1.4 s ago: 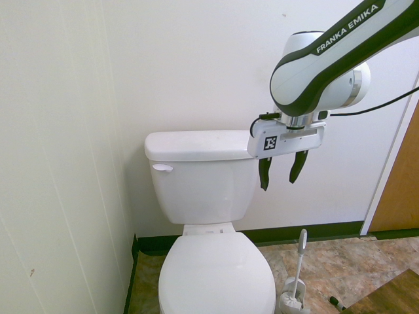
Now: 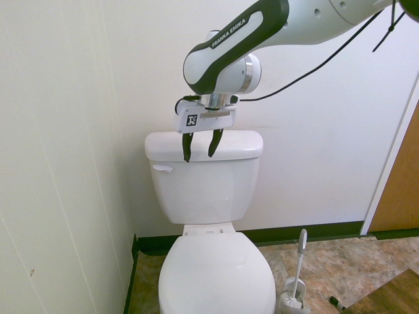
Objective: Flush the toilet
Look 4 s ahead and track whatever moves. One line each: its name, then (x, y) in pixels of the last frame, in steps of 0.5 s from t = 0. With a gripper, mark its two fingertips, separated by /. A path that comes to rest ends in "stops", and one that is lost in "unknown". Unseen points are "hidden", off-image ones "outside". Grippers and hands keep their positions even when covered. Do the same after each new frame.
robot gripper: (187, 162)/(210, 156) (174, 163)/(194, 158) (161, 164)/(178, 159) (157, 163)/(166, 160) (158, 164)/(161, 163) (160, 170)/(161, 169) (160, 175)/(161, 174) (166, 159)/(168, 159) (177, 150)/(179, 150)

